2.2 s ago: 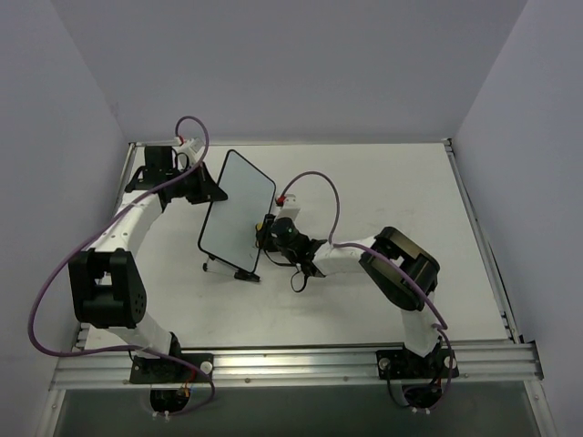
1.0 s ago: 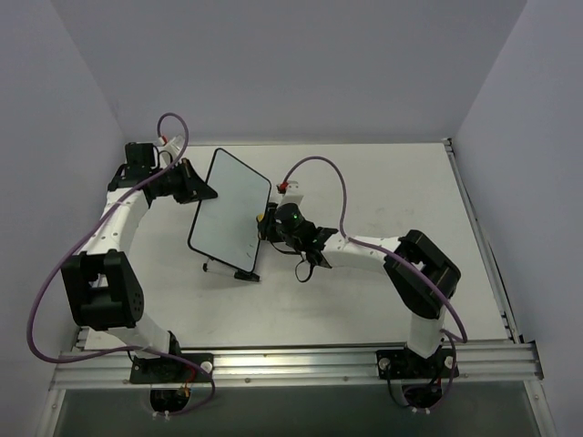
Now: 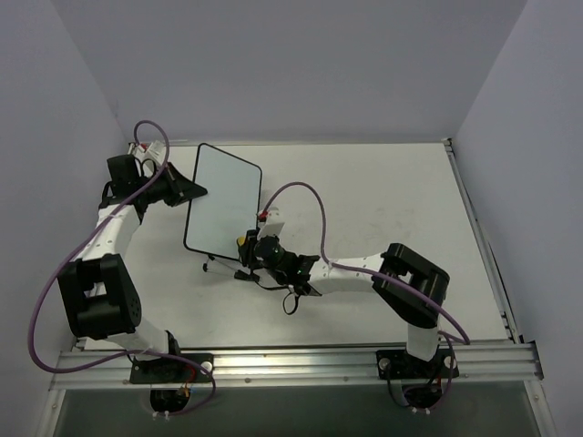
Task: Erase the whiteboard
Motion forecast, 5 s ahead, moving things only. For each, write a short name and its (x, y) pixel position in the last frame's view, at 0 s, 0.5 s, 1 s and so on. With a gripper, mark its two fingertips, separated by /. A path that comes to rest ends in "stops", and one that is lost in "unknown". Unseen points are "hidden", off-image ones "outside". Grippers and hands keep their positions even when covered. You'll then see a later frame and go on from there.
black-framed whiteboard: (223, 203) (222, 198) (223, 197) (221, 195) (223, 189) (225, 192) (223, 191) (230, 194) (233, 199) (232, 206) (228, 201)
yellow eraser: (242, 248) (251, 241) (258, 218) (247, 233) (258, 209) (254, 213) (245, 237) (261, 201) (268, 174) (260, 199) (249, 223)
robot's left gripper: (206, 190)/(206, 190) (203, 185)/(203, 185) (204, 186)/(204, 186) (202, 184)/(203, 184) (202, 178)/(203, 178) (205, 181)/(205, 181) (204, 180)/(204, 179) (209, 182)/(210, 181) (214, 187)/(214, 187) stops
robot's right gripper: (239, 249)/(245, 248) (251, 240)/(256, 239) (257, 214)/(263, 215) (242, 241)/(248, 241) (254, 213)/(260, 213) (255, 198)/(261, 198) (240, 242)/(246, 242) (255, 206)/(261, 206) (265, 174)/(270, 175) (260, 198)/(265, 198) (235, 231)/(241, 230)

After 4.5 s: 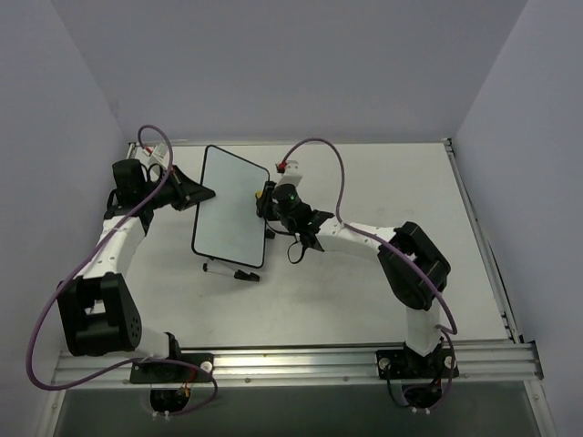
black-framed whiteboard: (231, 207) (228, 201) (224, 210) (219, 225) (221, 227) (225, 222) (228, 225) (229, 234) stops
yellow eraser: (260, 201) (248, 225) (272, 214) (297, 201) (301, 205) stops
robot's left gripper: (215, 192)/(215, 192) (212, 188)/(212, 188) (210, 200)/(211, 200) (207, 206)/(208, 205) (212, 208)/(212, 207) (214, 205)/(214, 205) (217, 206)/(218, 206) (221, 215)/(221, 215) (223, 216)/(223, 216) (219, 215)/(225, 214) (209, 215)/(225, 213)
robot's right gripper: (256, 203)/(262, 203) (236, 232)/(242, 232) (278, 203)/(283, 203) (296, 197)/(301, 197) (298, 202)/(303, 203) stops

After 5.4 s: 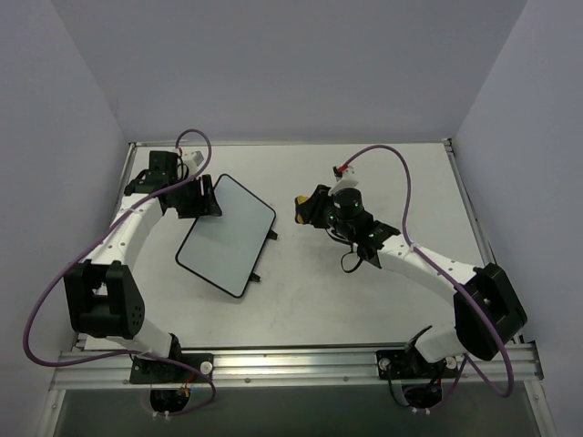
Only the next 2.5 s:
yellow eraser: (302, 210) (304, 211) (338, 213) (383, 217) (402, 211) hidden
robot's left gripper: (204, 215)/(222, 213) (197, 214)/(216, 211) (167, 206)/(189, 198) (165, 188)/(185, 178) stops
robot's right gripper: (298, 207)/(303, 208) (300, 209)/(305, 209) (338, 211)/(343, 213) (381, 210)/(386, 213) (395, 187)/(416, 206) (371, 166)/(399, 180)

